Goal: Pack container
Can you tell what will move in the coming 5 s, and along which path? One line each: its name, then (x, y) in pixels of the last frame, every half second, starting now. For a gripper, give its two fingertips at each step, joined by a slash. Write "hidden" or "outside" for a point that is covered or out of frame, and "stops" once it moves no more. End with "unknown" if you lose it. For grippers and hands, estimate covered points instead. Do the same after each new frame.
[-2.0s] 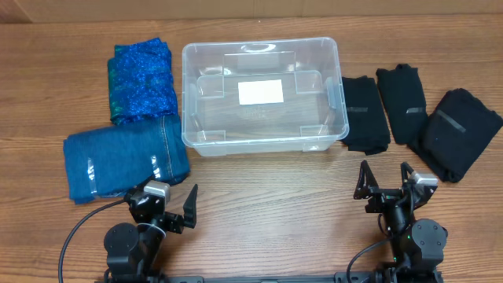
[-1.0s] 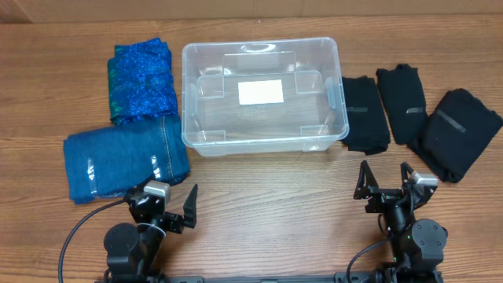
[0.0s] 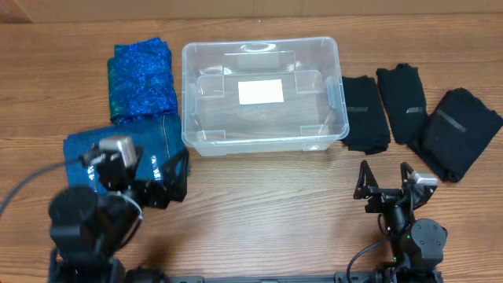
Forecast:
folded blue jeans: (126, 158) (126, 158) (126, 158) (129, 153) (124, 152) (194, 100) (266, 58) (272, 90) (275, 101) (270, 105) (270, 105)
robot's left gripper: (144, 147)/(185, 150) (74, 182)/(101, 150) (65, 196)/(73, 164) (88, 165)/(94, 154) (88, 157)/(90, 153) (46, 50)/(49, 47) (238, 44)/(242, 41) (243, 79)/(246, 75) (218, 78)/(235, 62) (90, 102)/(111, 72) (116, 114)/(132, 91)

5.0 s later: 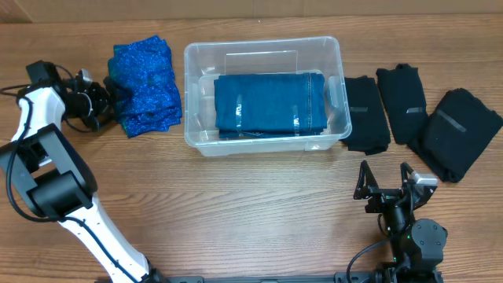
blue sequined garment: (145, 86) (154, 79) (137, 72) (248, 68) (248, 90) (241, 97) (233, 99) (228, 101) stops
robot's left gripper: (116, 114)/(132, 91) (142, 97)/(143, 97) (118, 63)/(120, 62) (235, 56)/(237, 56) (245, 72)/(247, 72) (228, 91)/(230, 91) (205, 93)/(229, 93) (201, 77)/(211, 77) (215, 98)/(235, 99) (171, 73)/(211, 69) (64, 113)/(116, 89)

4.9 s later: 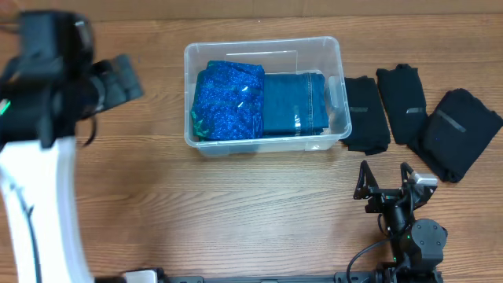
large folded black garment: (457, 134) (457, 134) (457, 134) (457, 134) (457, 134) (456, 127) (456, 109) (431, 97) (370, 95) (309, 93) (297, 93)
robot's left gripper: (82, 100)/(130, 79) (63, 119)/(114, 94) stops
robot's right gripper: (365, 163)/(405, 164) (365, 163)/(405, 164) (357, 165)/(395, 164) (371, 126)/(411, 136) (480, 125)/(494, 159) (479, 132)/(491, 162) (466, 145)/(466, 146) (379, 68)/(380, 68) (285, 81)/(287, 81) (315, 66)/(336, 72) (422, 74)/(444, 93)

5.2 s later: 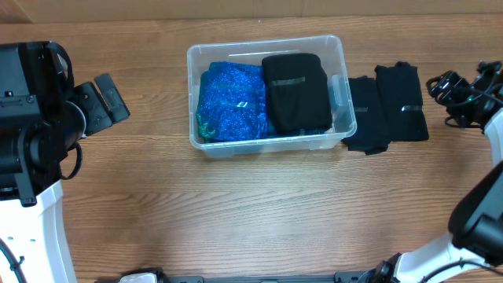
narrow folded black garment: (402, 102) (400, 102) (399, 98) (397, 78) (245, 82) (238, 96) (233, 106) stops
small folded black garment: (365, 115) (364, 115) (363, 115) (363, 116) (363, 116) (363, 116) (363, 116) (363, 116) (362, 117) (346, 100) (296, 73)
robot's right gripper: (428, 84)/(450, 102) (410, 94)/(430, 110) (401, 107)/(403, 108) (400, 69)/(403, 70) (234, 78)/(236, 79) (235, 106)/(248, 112) (320, 57)/(347, 71) (385, 102)/(405, 115) (366, 115)/(373, 119) (398, 72)/(399, 72) (281, 60)/(282, 60)

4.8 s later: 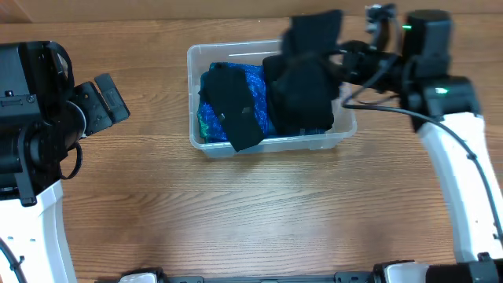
small folded black garment: (309, 63) (271, 94) (272, 95) (266, 96) (267, 96) (270, 95) stops
robot's right gripper: (318, 53)/(319, 54) (284, 93)/(295, 98) (269, 92)/(281, 92) (241, 116)/(242, 116) (203, 69)/(203, 69) (197, 99)/(222, 91) (309, 99)/(361, 85) (361, 114)/(421, 106) (419, 137)/(475, 148) (383, 165)/(429, 172) (378, 166)/(420, 173)

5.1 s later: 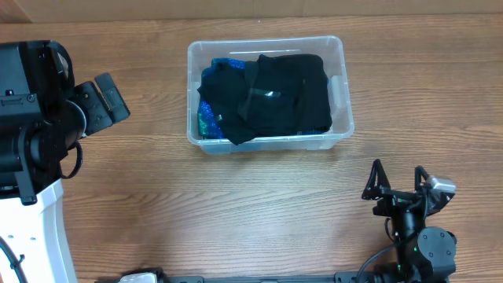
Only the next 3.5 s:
robot's left gripper: (63, 118)/(115, 94) (63, 118)/(115, 94) (63, 118)/(115, 94) (56, 119)/(109, 95) (114, 152)/(164, 154) (145, 173)/(186, 179) (148, 170)/(188, 176) (148, 171)/(188, 176)
robot's right gripper: (378, 162)/(420, 168) (365, 164)/(404, 169) stops

